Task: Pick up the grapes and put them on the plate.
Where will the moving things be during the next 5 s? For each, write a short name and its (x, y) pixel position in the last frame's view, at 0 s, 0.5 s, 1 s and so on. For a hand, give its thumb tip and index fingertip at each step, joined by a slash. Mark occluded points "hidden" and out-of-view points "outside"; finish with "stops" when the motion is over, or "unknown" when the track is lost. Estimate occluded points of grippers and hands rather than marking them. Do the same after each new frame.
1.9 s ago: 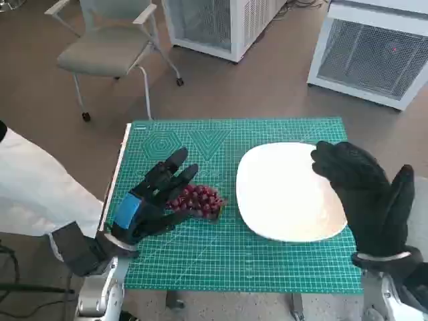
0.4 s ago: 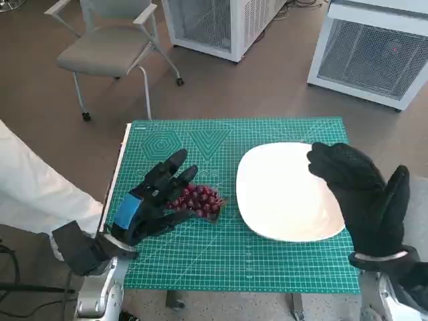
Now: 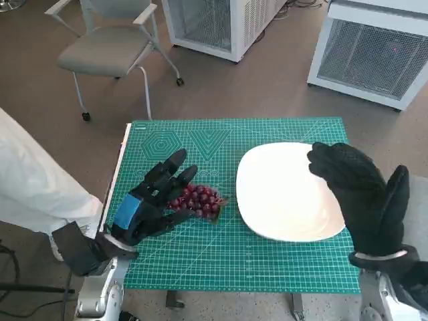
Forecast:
left robot hand: (191, 213)/(196, 167) (195, 215)/(193, 160) (198, 219)/(200, 162) (201, 225)/(213, 168) (204, 228)/(223, 175) (200, 221)/(217, 175) (199, 217)/(213, 174) (199, 214)/(212, 174) (199, 209)/(213, 178) (198, 210)/(213, 184) (197, 210)/(212, 186)

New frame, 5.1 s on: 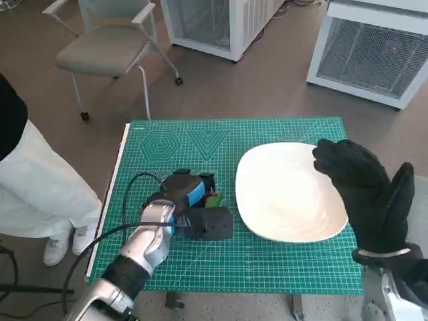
bunch of red grapes: (185, 199) (186, 187) (187, 175) (193, 168) (202, 164) (241, 155) (288, 146) (295, 148) (297, 166) (297, 188) (296, 192)
left robot hand: (197, 210)/(211, 186) (197, 200)/(214, 169) (198, 189)/(217, 152) (203, 183)/(224, 143) (212, 179)/(234, 139) (252, 171)/(276, 129) (299, 162)/(328, 118) (305, 165)/(335, 121) (305, 171)/(331, 117) (303, 177)/(325, 111) (281, 165)/(296, 95)
right robot hand: (407, 165)/(321, 142) (407, 163)/(321, 140) (407, 161)/(321, 138) (410, 160)/(322, 137) (413, 160)/(324, 136) (420, 164)/(329, 139) (427, 169)/(334, 142) (427, 175)/(340, 143) stops

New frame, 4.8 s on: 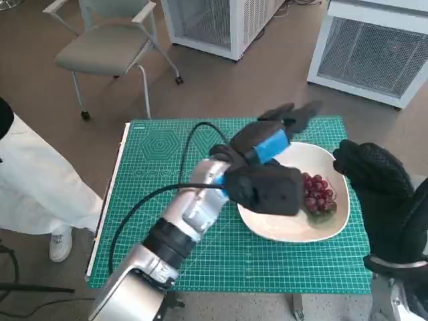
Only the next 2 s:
left robot hand: (294, 172)/(320, 104) (261, 156)/(259, 82) (201, 162)/(186, 122) (196, 173)/(189, 133) (192, 184)/(193, 143)

